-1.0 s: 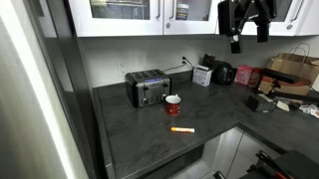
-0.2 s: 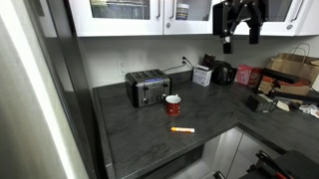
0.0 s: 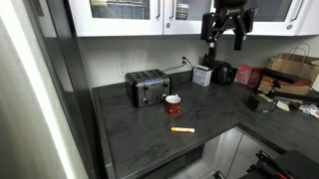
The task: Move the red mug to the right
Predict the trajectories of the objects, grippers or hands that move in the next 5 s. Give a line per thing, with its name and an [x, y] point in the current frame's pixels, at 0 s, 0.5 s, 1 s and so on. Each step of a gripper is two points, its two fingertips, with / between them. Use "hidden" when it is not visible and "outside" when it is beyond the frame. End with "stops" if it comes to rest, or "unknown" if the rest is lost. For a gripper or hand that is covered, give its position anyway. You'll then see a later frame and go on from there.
gripper: [235, 50]/[212, 56] [211, 71]/[191, 70] [201, 91]/[183, 86] [191, 96]/[175, 91] [191, 96]/[174, 90] [190, 97]/[174, 92] [186, 100]/[172, 94] [186, 103]/[173, 96] [185, 106]/[173, 99] [182, 109]/[173, 104] [178, 107]/[176, 106]

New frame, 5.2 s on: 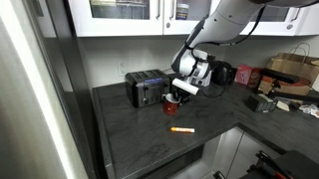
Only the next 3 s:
red mug: [171, 104] [182, 103] [196, 104] [203, 107] [205, 109] stops
gripper: [178, 107]/[176, 106] [187, 105]/[185, 104] [203, 104]/[202, 104] [210, 109]/[208, 109] [214, 114]/[212, 113] [213, 113]/[210, 111] [221, 108]/[209, 100]

